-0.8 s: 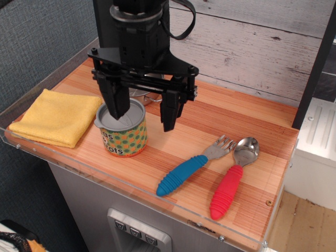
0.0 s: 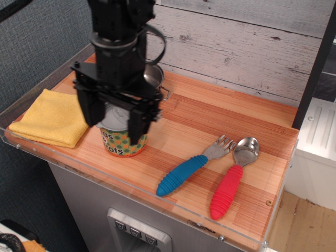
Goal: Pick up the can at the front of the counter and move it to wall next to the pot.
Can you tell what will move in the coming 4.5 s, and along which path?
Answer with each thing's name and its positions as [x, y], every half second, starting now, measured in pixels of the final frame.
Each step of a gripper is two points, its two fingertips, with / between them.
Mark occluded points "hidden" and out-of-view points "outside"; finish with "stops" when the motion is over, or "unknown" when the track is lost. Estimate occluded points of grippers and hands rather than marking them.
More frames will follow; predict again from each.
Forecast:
peas and carrots can: [123, 128] [123, 128] [123, 128] [123, 128] [136, 126] [155, 123] [176, 115] [199, 107] [216, 103] [223, 102]
black robot gripper: [94, 125]/[135, 143] [71, 125]/[100, 148] [63, 125]/[84, 151] [81, 125]/[97, 150] [99, 121]/[115, 147] [118, 118]/[136, 143] [141, 112]/[161, 135] [165, 105]/[188, 127] [183, 99]/[207, 121] [178, 93]/[205, 114]

